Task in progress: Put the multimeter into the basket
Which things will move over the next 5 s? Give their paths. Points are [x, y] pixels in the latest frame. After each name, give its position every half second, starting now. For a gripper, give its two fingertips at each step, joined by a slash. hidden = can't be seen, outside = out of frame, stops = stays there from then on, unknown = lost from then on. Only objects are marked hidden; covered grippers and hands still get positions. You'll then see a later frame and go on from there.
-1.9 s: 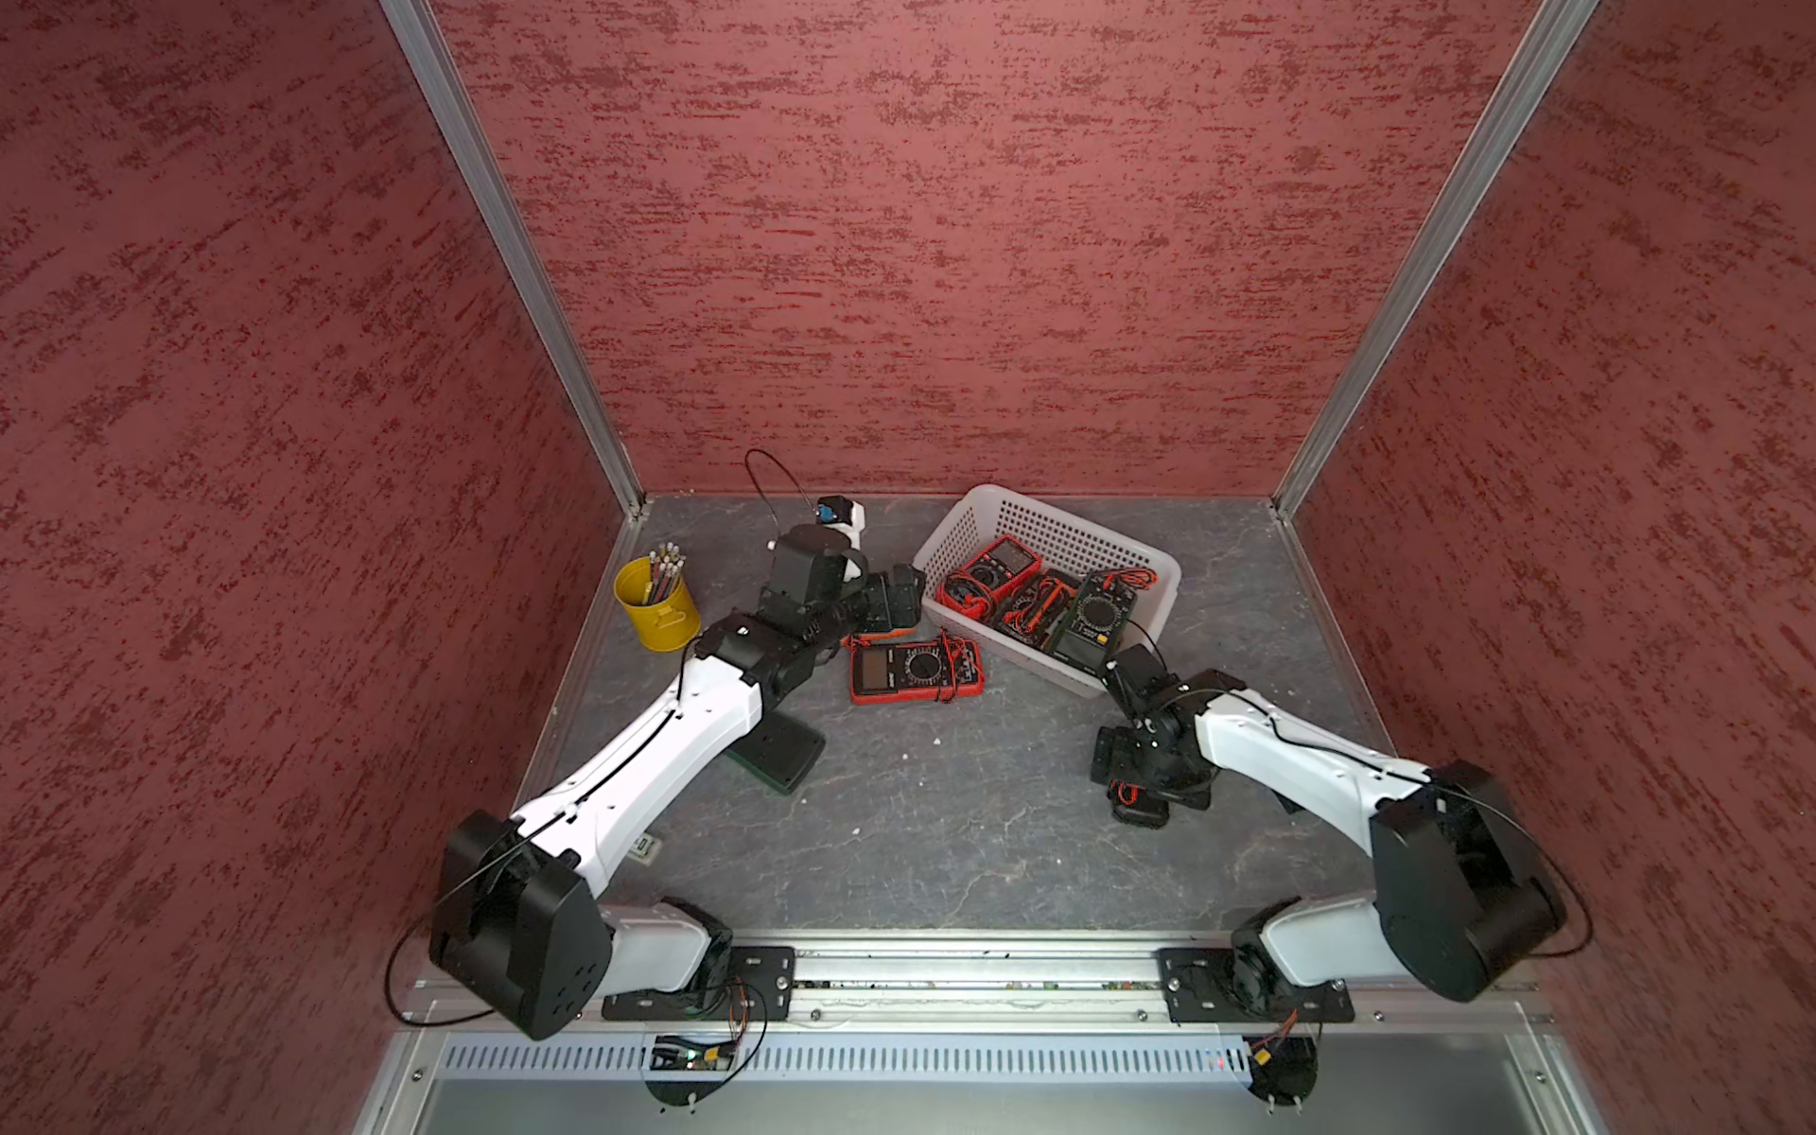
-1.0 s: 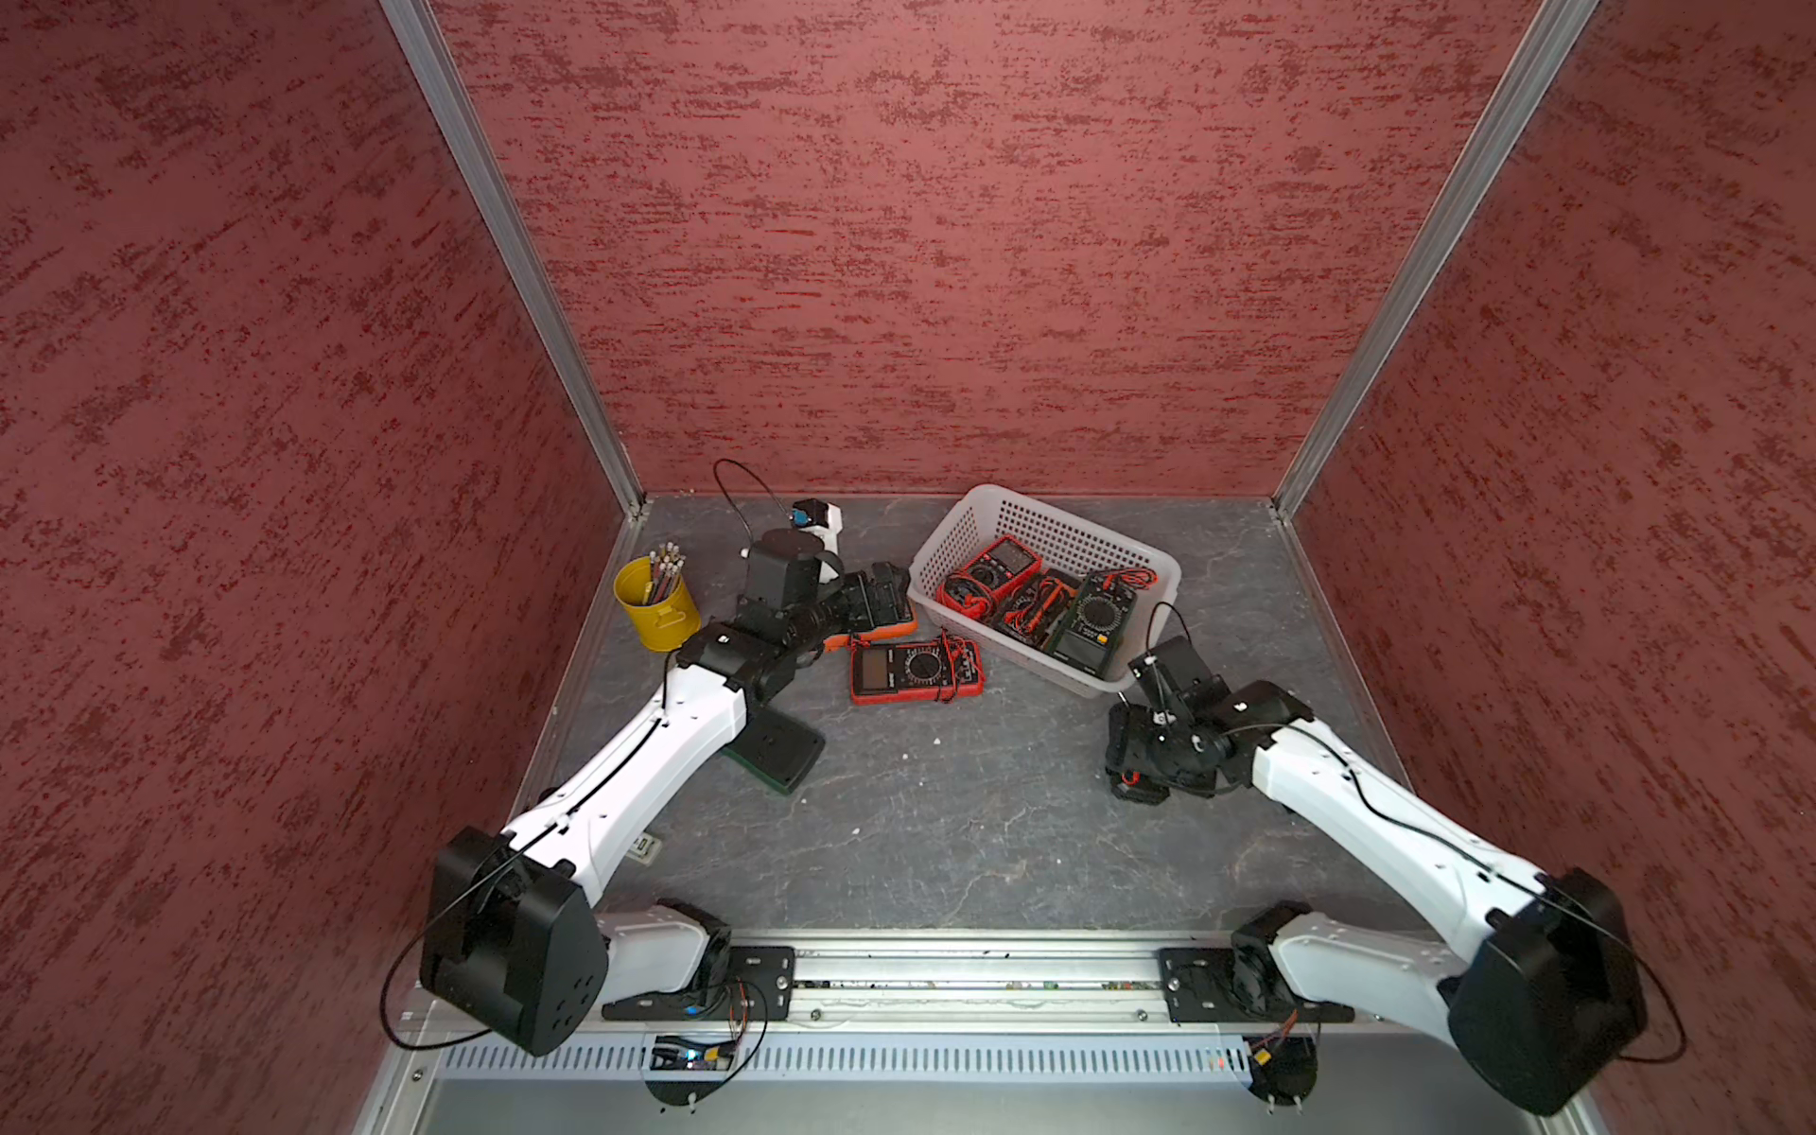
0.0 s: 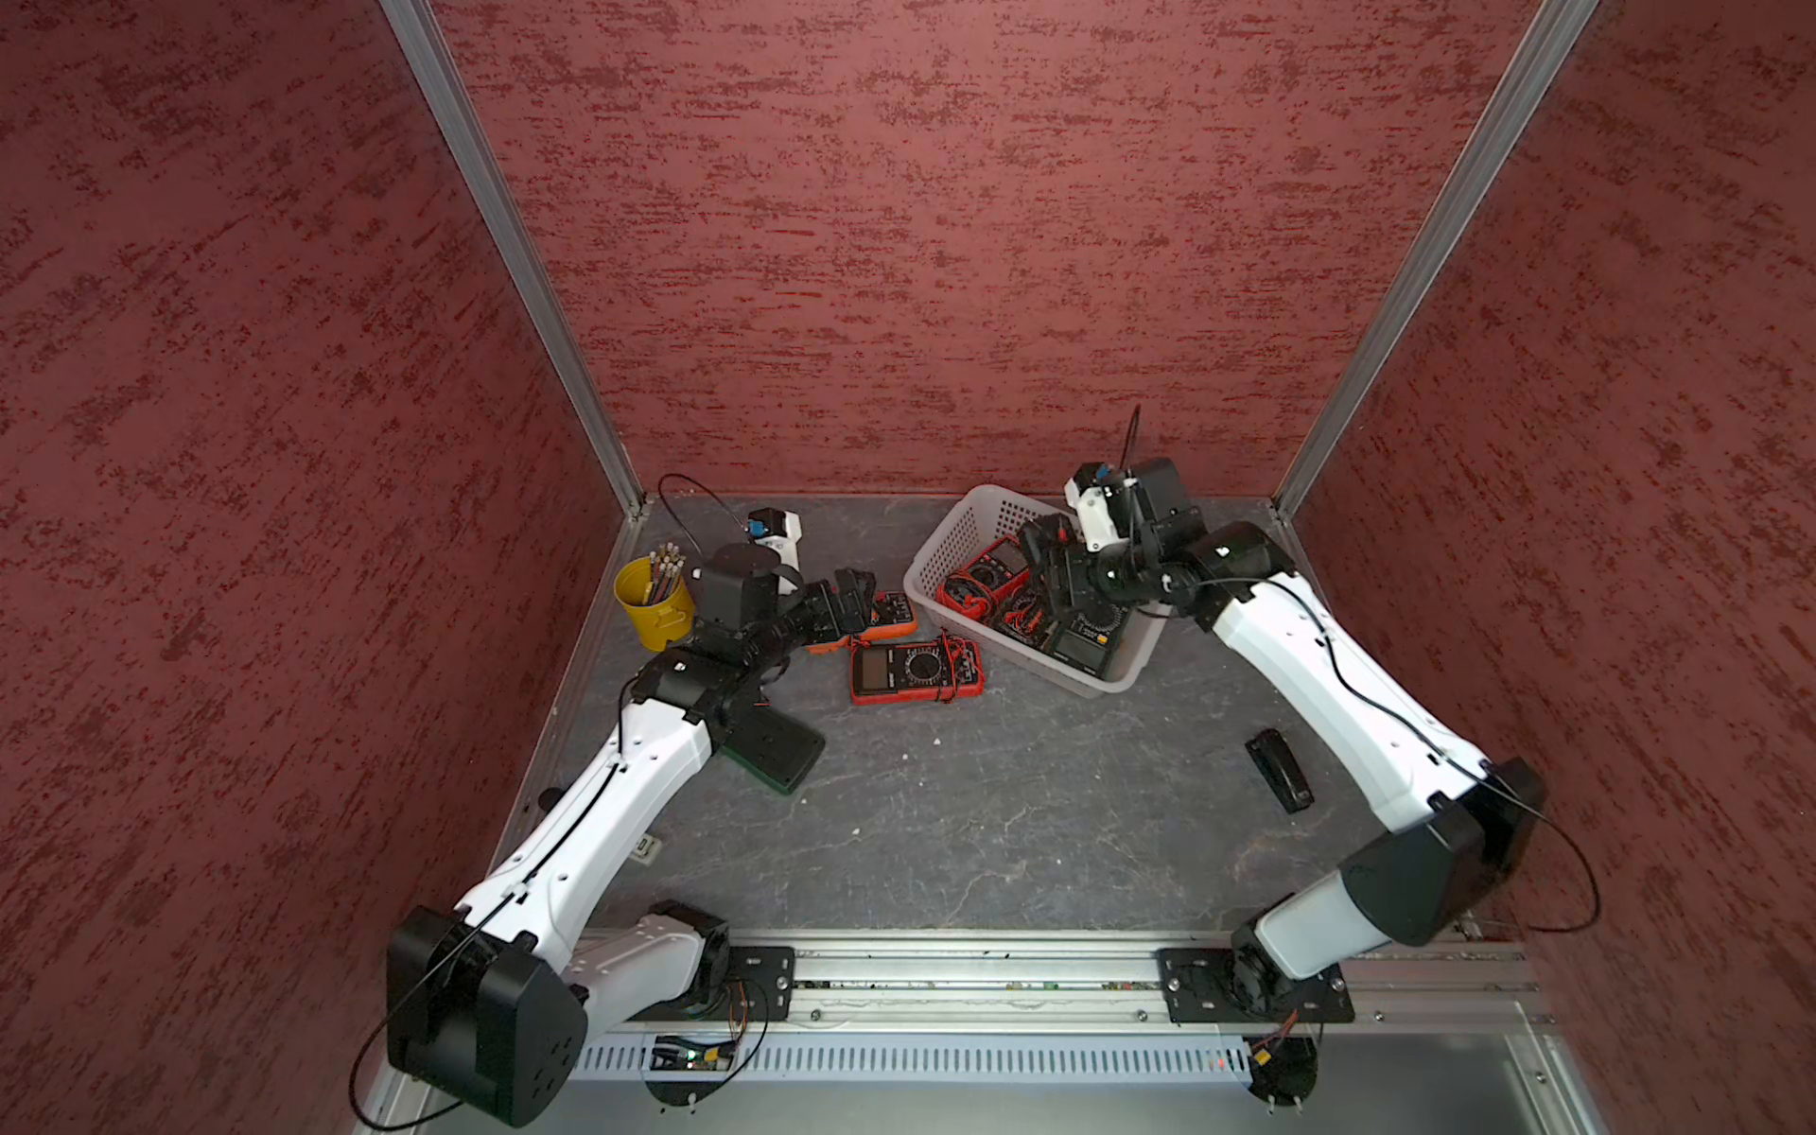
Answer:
small black multimeter: [1053, 567] [1022, 513] [1054, 522] [1050, 543] stops
robot's left gripper: [808, 590]/[872, 579] [799, 605]/[863, 593] [793, 613]/[856, 598] [794, 613]/[856, 598] [799, 616]/[860, 600] [804, 618]/[865, 605] [827, 608]/[884, 633] [861, 623]/[899, 671] [874, 637]/[905, 683] [874, 641]/[903, 687] [882, 650]/[909, 699]
robot's right gripper: [1037, 578]/[1089, 570] [1012, 516]/[1056, 493] [1052, 530]/[1092, 505] [1051, 554]/[1086, 526] [1051, 569]/[1084, 540] [1048, 571]/[1088, 537] [1045, 531]/[1100, 498] [1087, 534]/[1160, 524] [1160, 574]/[1243, 579] [1185, 611]/[1269, 622] [1186, 615]/[1270, 627]

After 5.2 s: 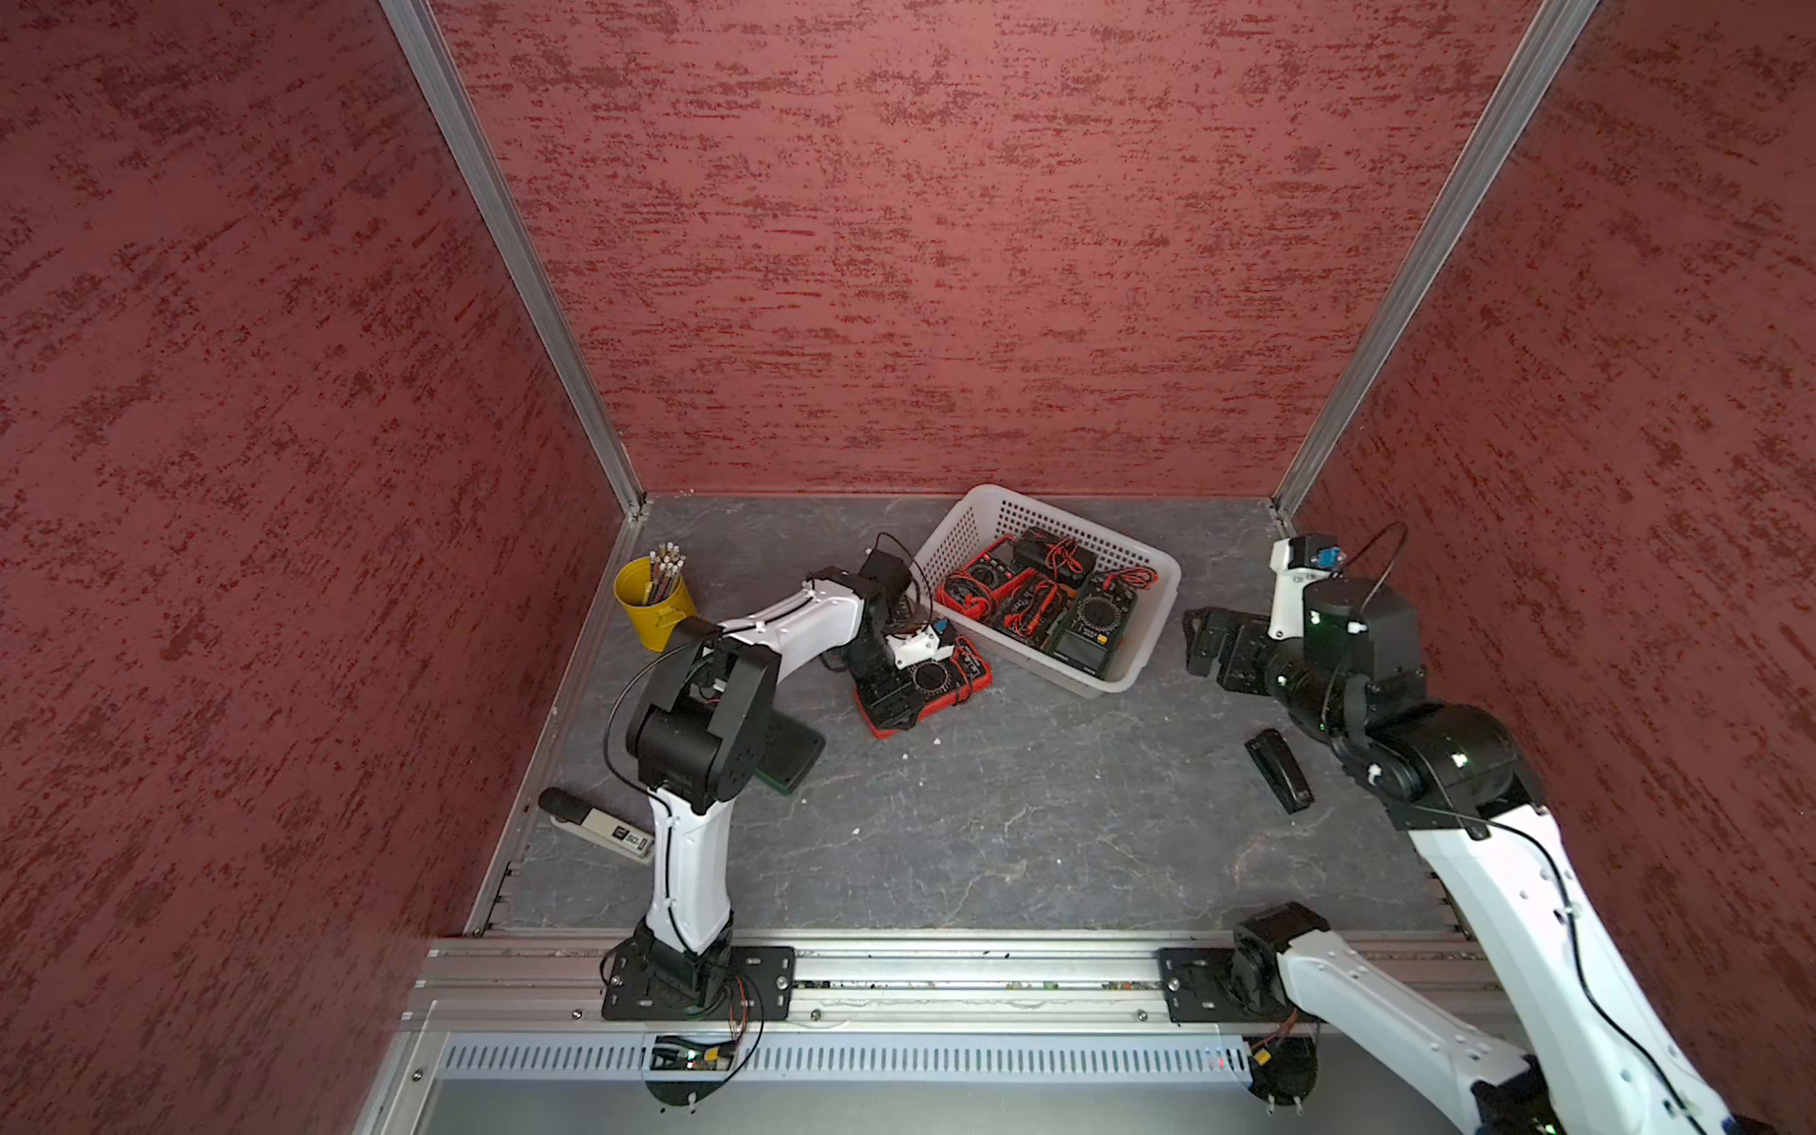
large red multimeter: [922, 684] [917, 688] [911, 692] [905, 695] [866, 664] [914, 600] [962, 536] [989, 540] [978, 554] stops
robot's left gripper: [882, 678]/[909, 726] [875, 691]/[909, 739] [864, 696]/[903, 739] [859, 701]/[901, 745] [813, 680]/[866, 715] [798, 590]/[863, 614] [909, 551]/[965, 581] [945, 548]/[999, 576] [927, 565]/[981, 590] stops

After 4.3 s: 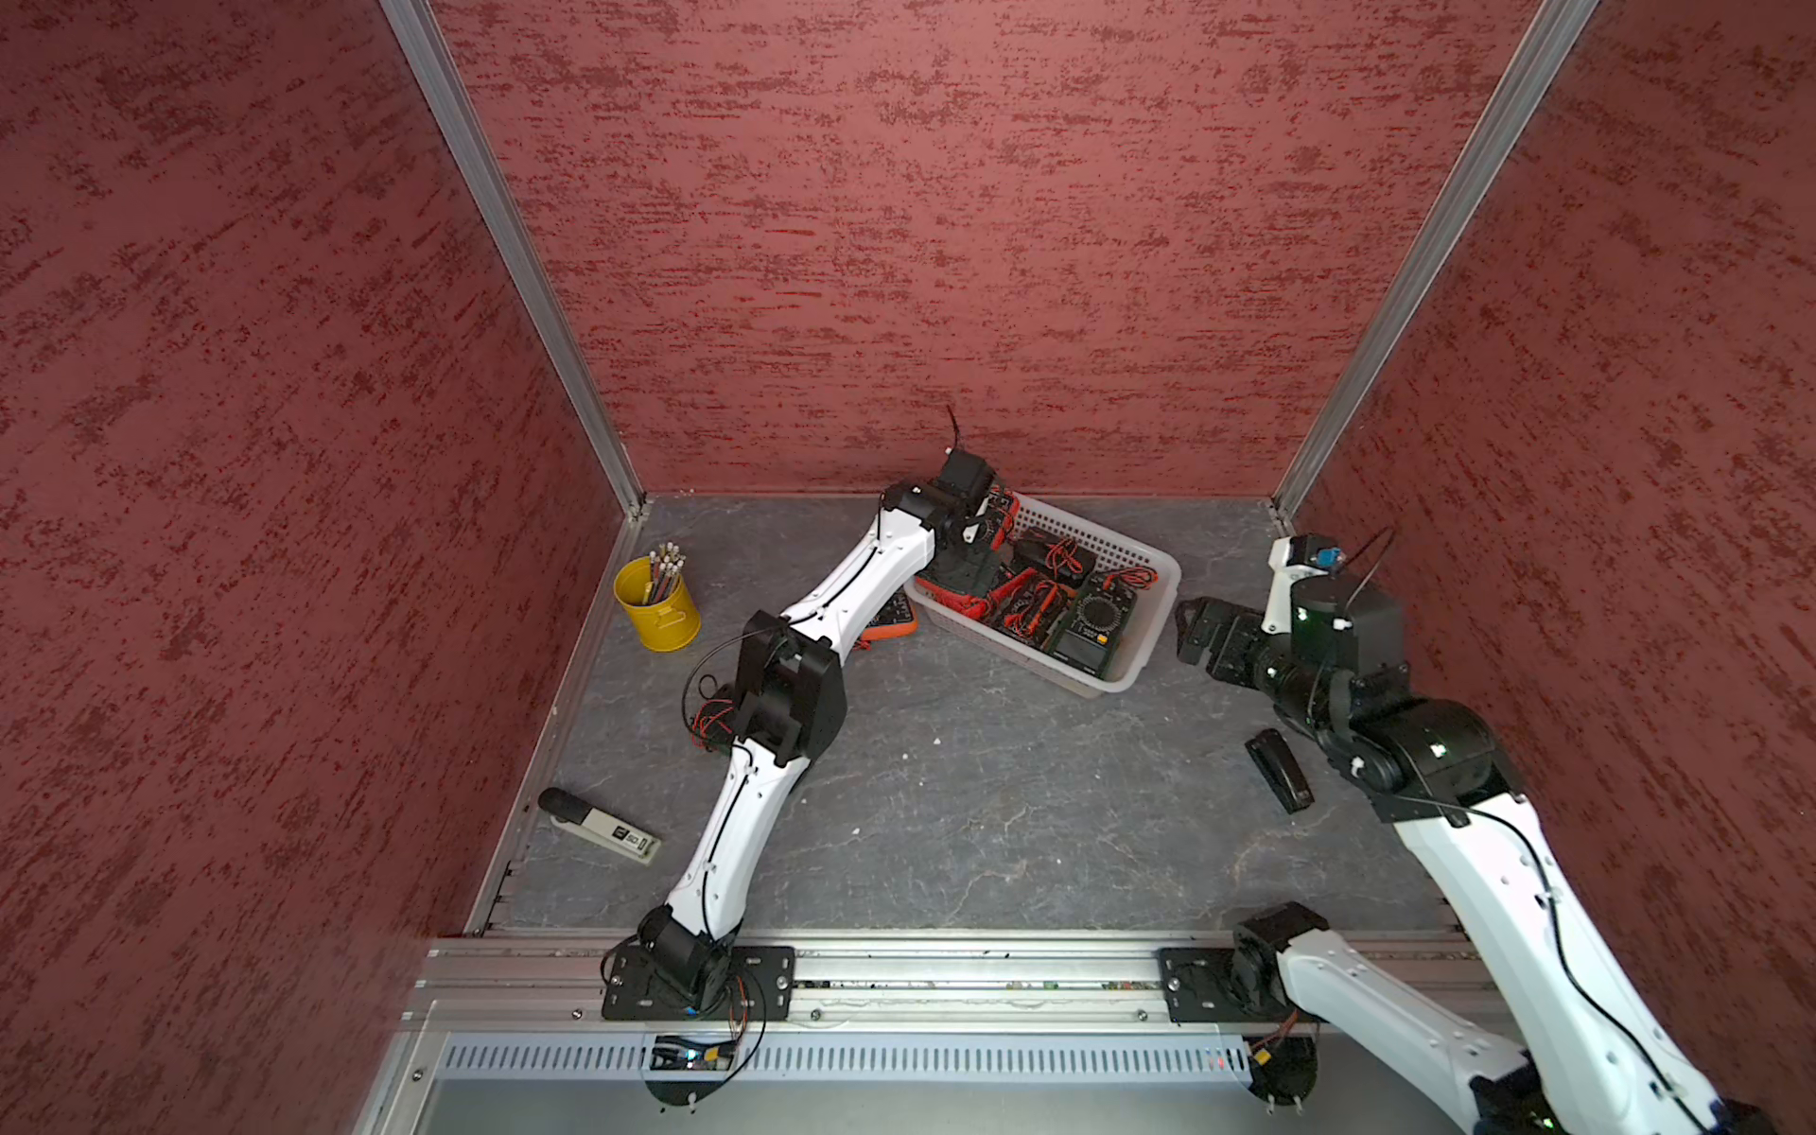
robot's left gripper: [925, 558]/[980, 581] [929, 569]/[982, 594] [933, 571]/[984, 598] [921, 580]/[976, 612] [842, 554]/[906, 579] [759, 579]/[820, 575] [785, 565]/[842, 562] [815, 574]/[870, 573] [824, 604]/[879, 603] [832, 633]/[889, 633] [834, 630]/[896, 632]

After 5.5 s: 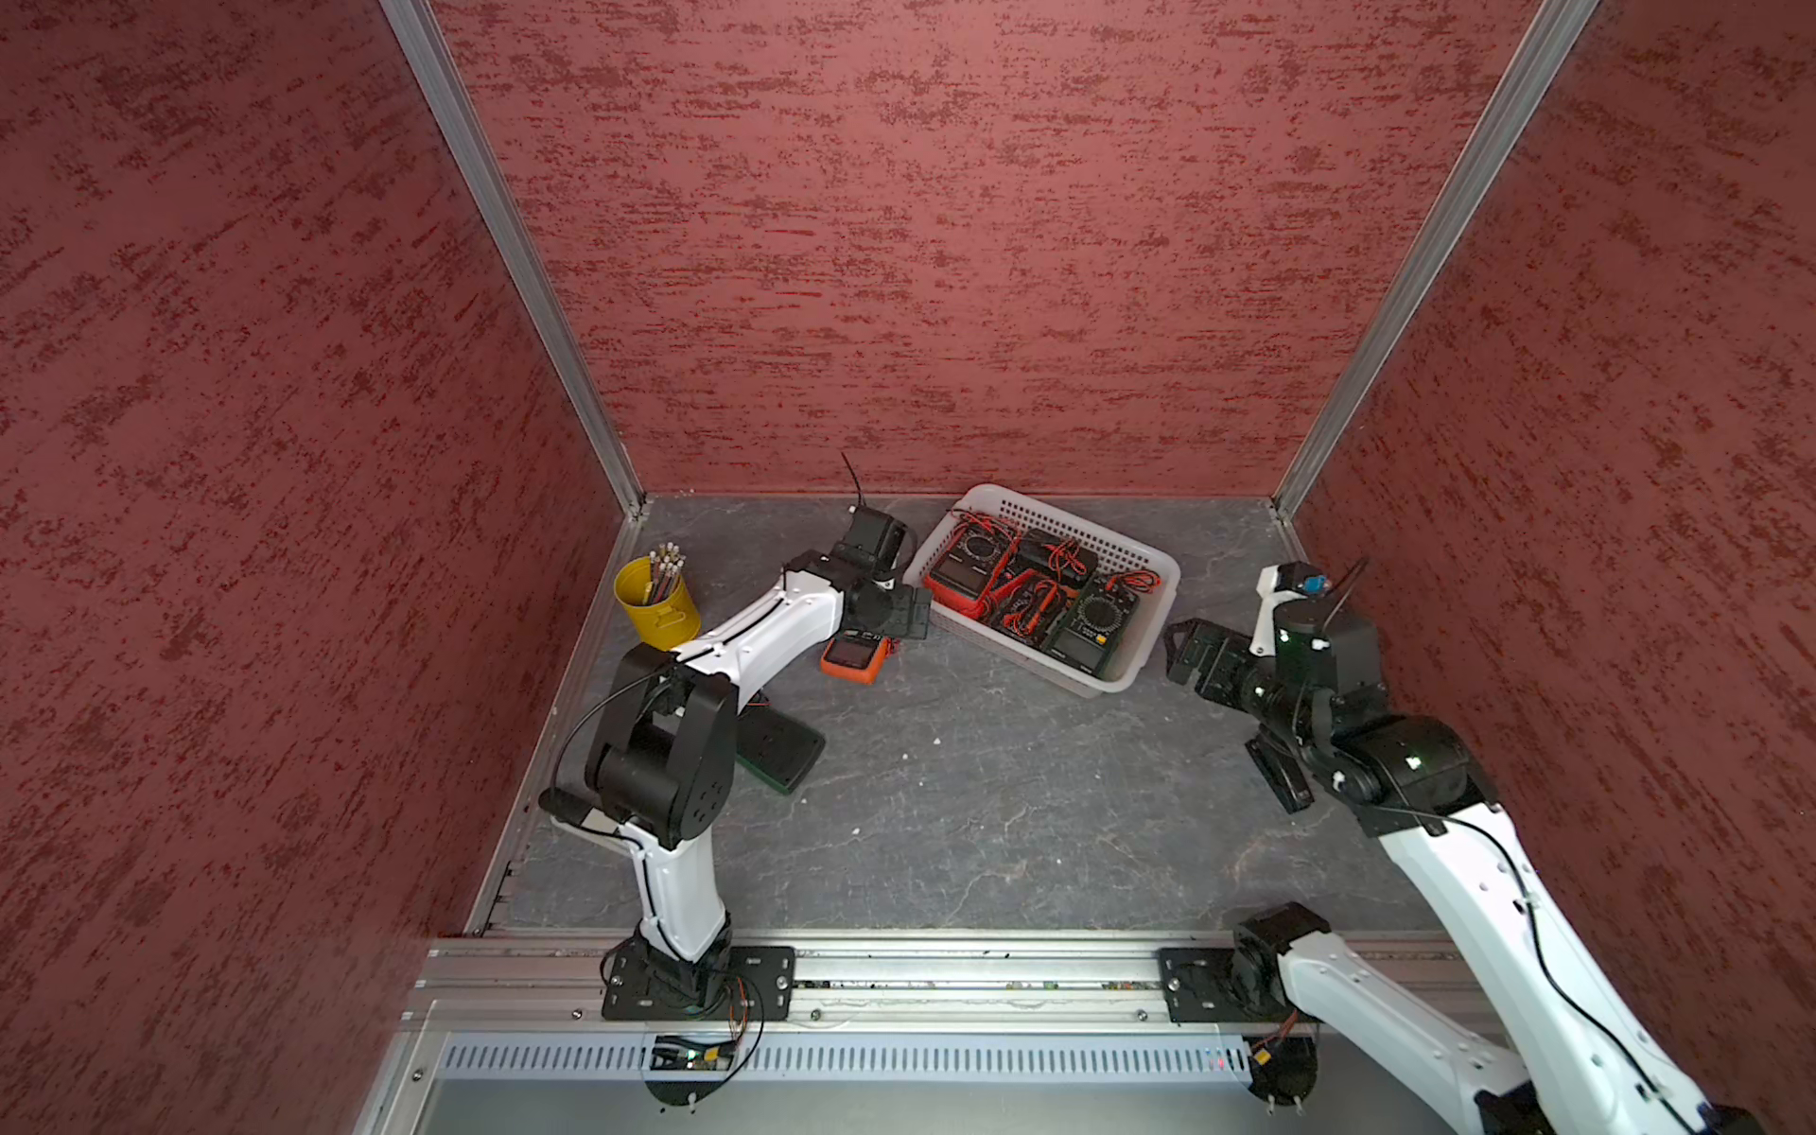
orange multimeter: [863, 636] [863, 636] [863, 636] [863, 636] [856, 635] [864, 605] [972, 571] [1012, 576] stops
robot's left gripper: [857, 612]/[921, 619] [838, 623]/[899, 632] [836, 613]/[895, 625] [839, 620]/[897, 634] [828, 627]/[879, 637] [821, 599]/[877, 611] [959, 524]/[1013, 549] [1000, 539]/[1050, 565] stops

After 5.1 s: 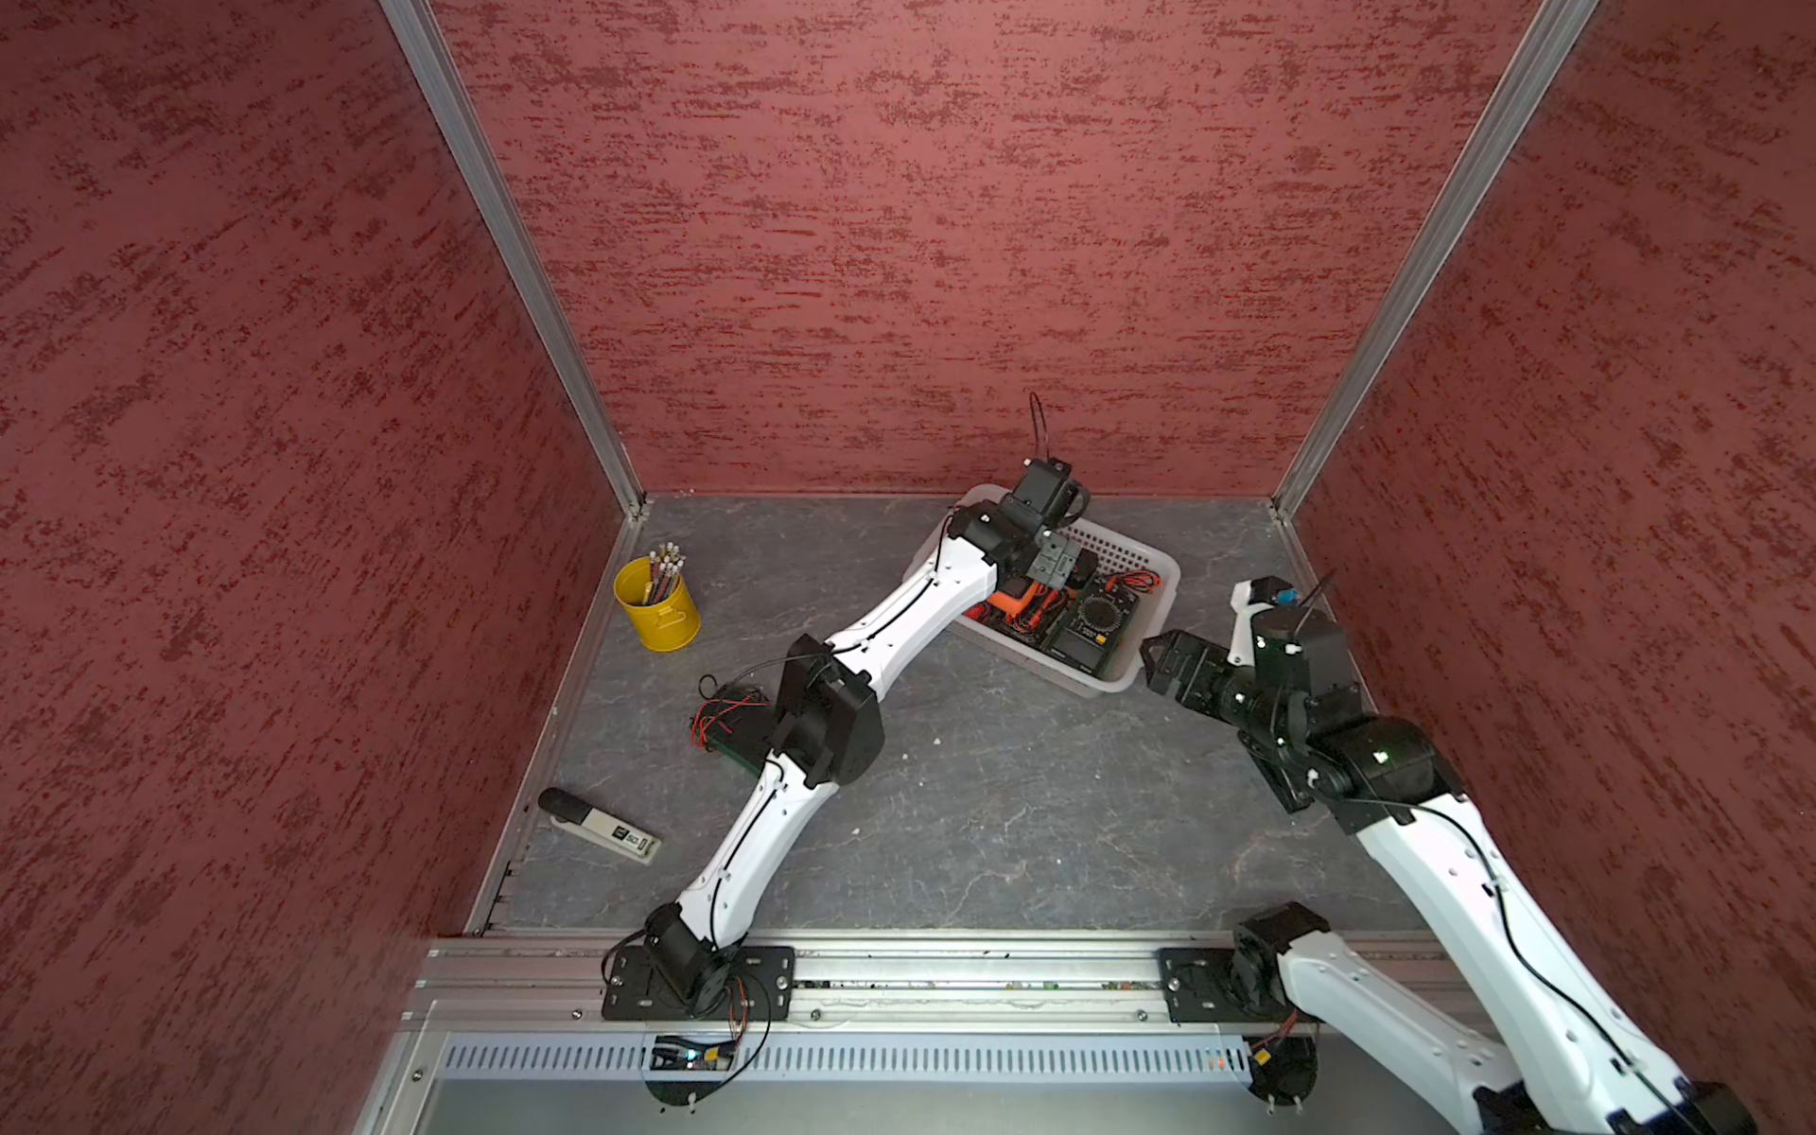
dark green multimeter: [766, 741] [766, 741] [766, 741] [766, 741] [793, 722] [795, 718] [797, 721] [797, 721] [797, 723] [811, 724] [862, 690]
robot's left gripper: [998, 526]/[1058, 554] [875, 543]/[951, 553] [678, 711]/[736, 662] [701, 758]/[735, 700] [760, 742]/[799, 695] [706, 732]/[736, 679] [684, 745]/[713, 687] [684, 748]/[713, 689] [686, 751]/[716, 691] [688, 751]/[722, 694] [701, 744]/[737, 692]
robot's right gripper: [1144, 646]/[1210, 671] [1115, 642]/[1180, 656] [992, 661]/[1058, 642] [891, 700]/[955, 664] [861, 731]/[924, 701] [806, 736]/[866, 701] [775, 736]/[821, 686] [779, 735]/[821, 683] [776, 730]/[813, 686] [783, 729]/[833, 695] [822, 684]/[884, 659]

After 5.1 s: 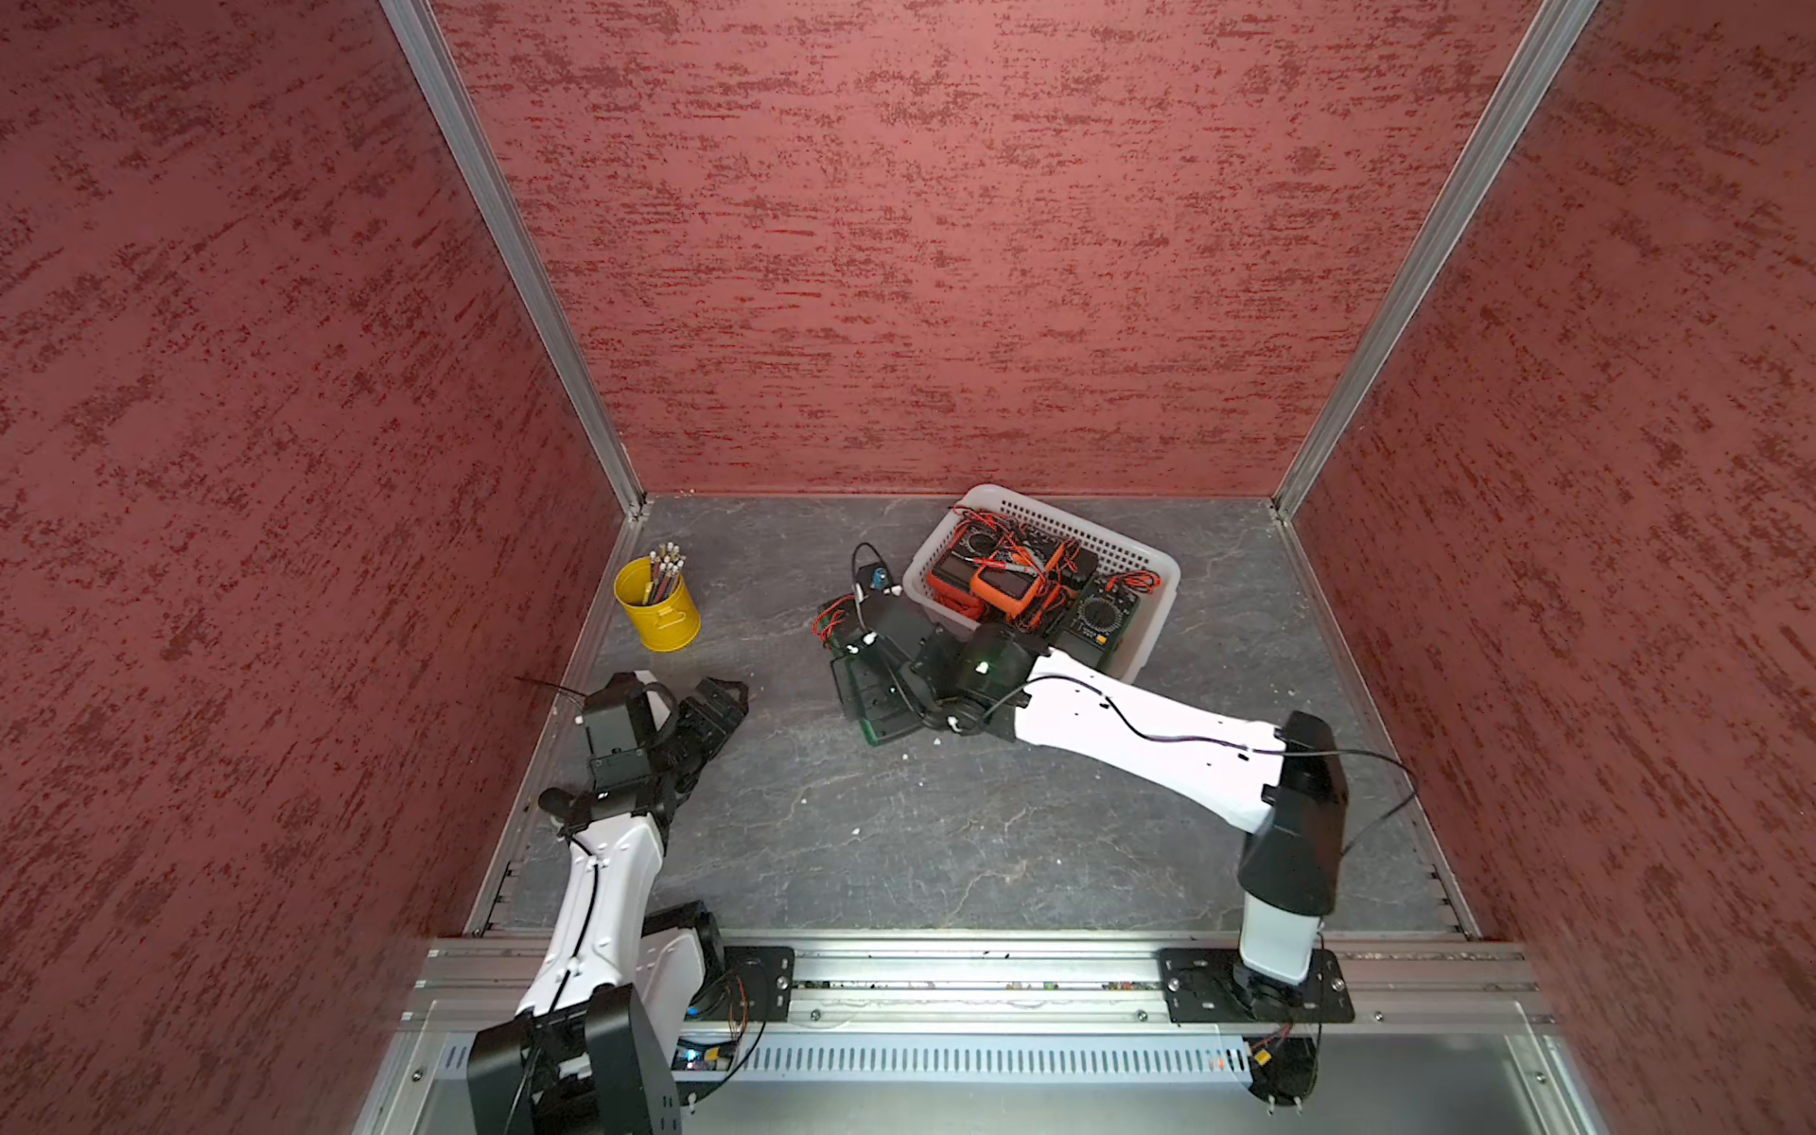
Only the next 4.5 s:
dark green multimeter: [874, 681] [1027, 628] [1091, 618] stops
robot's left gripper: [709, 738]/[746, 688] [745, 700]/[794, 665] [760, 701]/[810, 669] [763, 702]/[815, 671] [765, 703]/[817, 673] [767, 705]/[820, 676] [768, 705]/[821, 676] [759, 694]/[814, 667] [731, 687]/[791, 659] [684, 699]/[750, 668]
robot's right gripper: [845, 669]/[909, 646] [1025, 603]/[1091, 611] [1081, 586]/[1145, 605] [1074, 599]/[1135, 617] [1083, 581]/[1137, 607] [1083, 586]/[1134, 615] [1079, 594]/[1137, 627] [1097, 566]/[1159, 602] [1166, 598]/[1239, 634] [1217, 663]/[1298, 693]

